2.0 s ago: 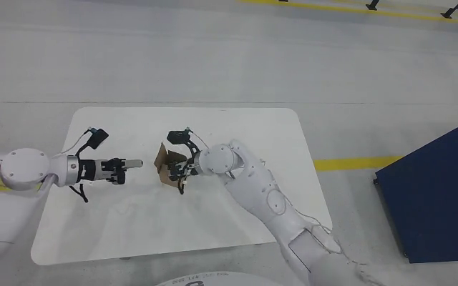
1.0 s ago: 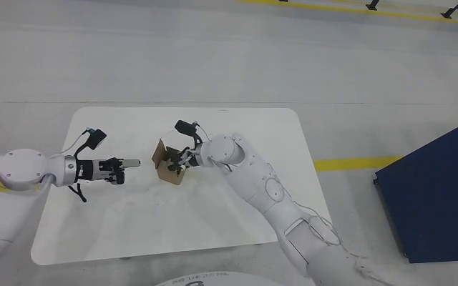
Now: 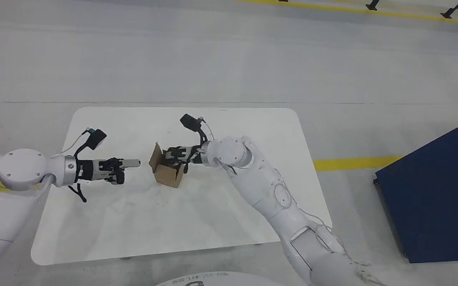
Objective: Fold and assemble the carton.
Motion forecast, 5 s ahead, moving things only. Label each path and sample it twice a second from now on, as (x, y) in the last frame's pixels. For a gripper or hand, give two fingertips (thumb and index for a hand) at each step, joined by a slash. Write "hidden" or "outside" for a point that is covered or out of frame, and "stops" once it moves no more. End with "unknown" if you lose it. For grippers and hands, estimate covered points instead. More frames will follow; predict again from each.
robot's left gripper: (124, 176)/(141, 162) (124, 176)/(141, 162) (124, 176)/(141, 162) (122, 174)/(140, 161) (121, 162)/(143, 142) (142, 160)/(160, 147) (154, 152)/(154, 152) (150, 161)/(159, 157) (130, 160)/(156, 146) (130, 164)/(147, 151) (139, 156)/(153, 147)

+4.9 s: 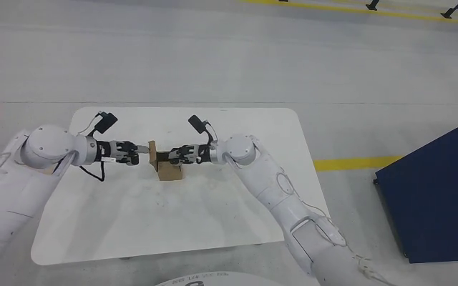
robot's left gripper: (138, 157)/(151, 149) (147, 154)/(157, 149) (154, 151)/(154, 151) (153, 153)/(154, 153) (150, 155)/(159, 151) (139, 158)/(169, 144) (142, 158)/(164, 138) (156, 159)/(180, 140) (149, 156)/(173, 137) (132, 176)/(157, 158) (122, 179)/(145, 161)

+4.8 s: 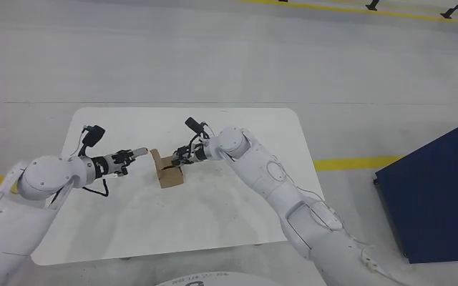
small brown cardboard box: (169, 170) (170, 169) (172, 167) (173, 166) (175, 165) stops
robot's left gripper: (125, 167)/(148, 150) (128, 180)/(153, 164) (140, 171)/(171, 161) (146, 169)/(172, 161) (146, 166)/(174, 158) (149, 166)/(176, 158) (153, 161)/(175, 154) (157, 161)/(177, 153) (161, 161)/(179, 154) stops
robot's right gripper: (170, 158)/(171, 158) (170, 157)/(170, 157) (171, 158)/(171, 158) (185, 145)/(185, 146) (185, 151)/(190, 157) (192, 146)/(200, 158) (190, 146)/(203, 165) (187, 155)/(194, 164) stops

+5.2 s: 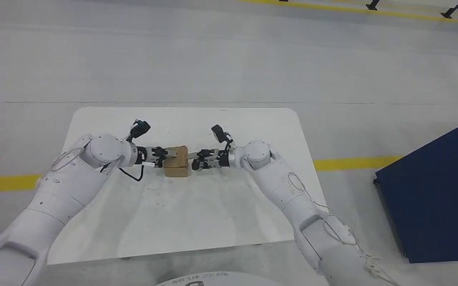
robot's right gripper: (186, 155)/(192, 164) (188, 153)/(194, 163) (185, 154)/(192, 164) (182, 155)/(190, 164) (180, 155)/(188, 164) (181, 155)/(189, 164) (182, 152)/(190, 163) (180, 155)/(187, 162) (179, 154)/(186, 162) (181, 147)/(188, 156) (182, 149)/(186, 155)

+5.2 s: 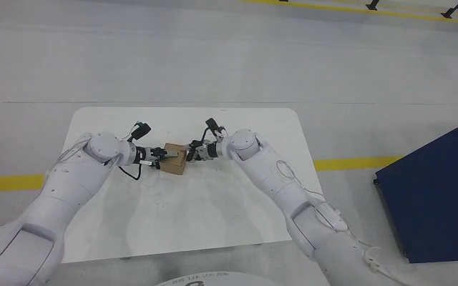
small brown cardboard box: (174, 159) (174, 159) (174, 159) (174, 159) (174, 159) (173, 159) (170, 158) (168, 156) (167, 156) stops
robot's left gripper: (159, 163)/(179, 154) (159, 163)/(179, 154) (159, 162)/(180, 151) (136, 152)/(154, 140) (114, 158)/(128, 144) stops
robot's right gripper: (180, 148)/(187, 155) (181, 151)/(187, 158) (179, 150)/(186, 158) (184, 150)/(189, 156) (177, 156)/(177, 156) (175, 157)/(175, 157) (170, 151)/(171, 151) (168, 149)/(168, 149) (186, 152)/(186, 153) (176, 154)/(176, 154) (175, 154)/(176, 154)

